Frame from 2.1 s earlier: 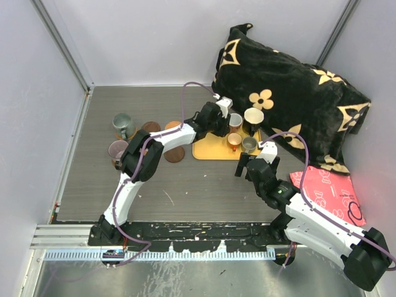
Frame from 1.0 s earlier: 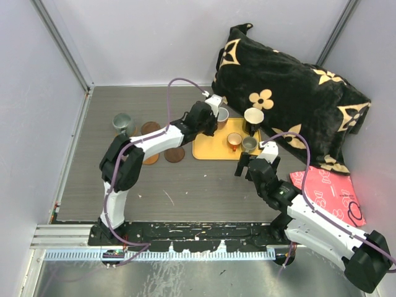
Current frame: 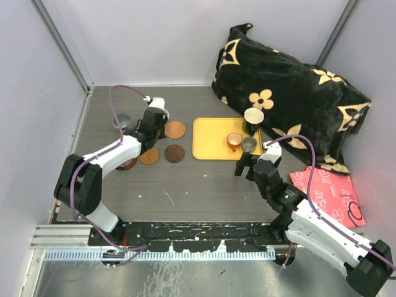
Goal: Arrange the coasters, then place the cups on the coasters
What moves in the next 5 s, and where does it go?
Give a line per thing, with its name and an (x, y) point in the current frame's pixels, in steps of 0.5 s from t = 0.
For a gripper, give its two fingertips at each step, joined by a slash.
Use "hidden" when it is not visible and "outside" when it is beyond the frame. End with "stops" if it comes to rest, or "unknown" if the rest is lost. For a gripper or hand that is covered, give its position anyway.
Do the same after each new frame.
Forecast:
pink mug with white interior: (162, 119) (153, 121) (149, 123) stops
robot's left gripper: (159, 129)/(161, 129) (150, 131)/(152, 131) (148, 132)/(149, 132) (149, 132)/(151, 132) (149, 132)/(151, 131) (146, 133)/(152, 132) (143, 129)/(152, 127) (161, 132)/(171, 131) (198, 148)/(207, 149) (224, 149)/(233, 151) (229, 151)/(238, 152)
robot's right gripper: (238, 162)/(259, 164) (237, 162)/(258, 164) (237, 162)/(258, 165) (237, 162)/(258, 165) (237, 162)/(258, 165) (237, 162)/(258, 164) (237, 161)/(259, 164) (239, 160)/(261, 163) (248, 159)/(270, 165) (257, 159)/(278, 168) (258, 159)/(279, 168)

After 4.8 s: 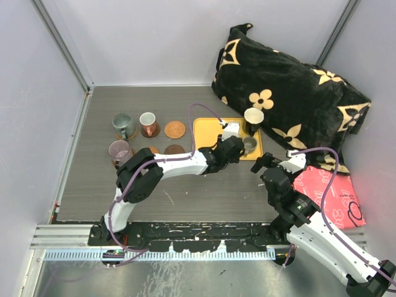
small orange cup: hidden hidden hidden hidden hidden hidden (168, 143) (152, 149) (148, 152) stops
robot's left gripper: (228, 151)/(237, 152) (232, 147)/(240, 149) (233, 146)/(238, 147) (234, 146)/(235, 146) (225, 146)/(226, 147) (204, 147)/(205, 147) (169, 152)/(170, 152) (152, 158)/(152, 158) (148, 161)/(149, 161) stops

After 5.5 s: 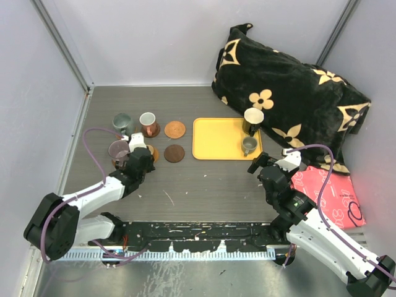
robot's left gripper: (145, 160)/(150, 159) (142, 158)/(150, 157) (136, 158)/(151, 155) (135, 158)/(155, 154) stops
robot's right gripper: (254, 159)/(275, 168) (254, 160)/(275, 168) (251, 158)/(273, 165) (238, 142)/(260, 147) (244, 128)/(267, 134) (245, 126)/(266, 130) (245, 125)/(263, 129) (247, 126)/(262, 130) (250, 127)/(259, 129) (251, 128)/(255, 129) (251, 127)/(255, 128)

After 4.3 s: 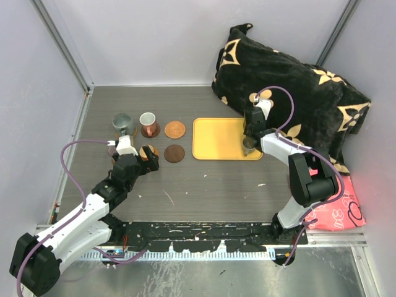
black mug with cream interior: (252, 121) (252, 121) (250, 118) (231, 114) (204, 114) hidden hidden hidden hidden hidden hidden
robot's right gripper: (251, 128)/(256, 129) (251, 128)/(255, 128) (247, 128)/(251, 128) (228, 123)/(232, 123) (200, 120)/(204, 119) (183, 120)/(187, 119) (175, 122)/(179, 122) (174, 125)/(178, 125) (173, 128)/(176, 128) stops

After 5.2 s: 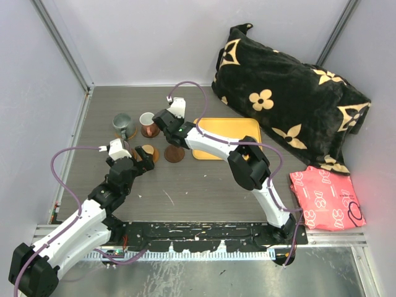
robot's right gripper: (171, 127)/(176, 127) (168, 126)/(177, 127) (169, 128)/(180, 129) (175, 128)/(187, 129) (212, 131)/(225, 133) (238, 145)/(249, 148) (247, 153)/(257, 156) (243, 152)/(254, 156) (245, 150)/(253, 153) (247, 150)/(251, 151) (244, 148)/(248, 149)

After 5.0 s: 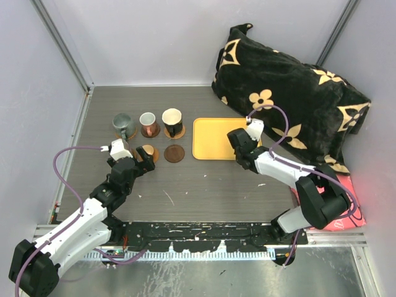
robot's right gripper: (243, 147)/(246, 148) (203, 144)/(207, 144) (179, 149)/(182, 149) (175, 154)/(178, 153) (174, 156)/(178, 156) (173, 157)/(176, 157) (171, 159)/(175, 159) (170, 159)/(177, 159) (168, 163)/(183, 163) (179, 155)/(201, 154) (212, 147)/(236, 146)

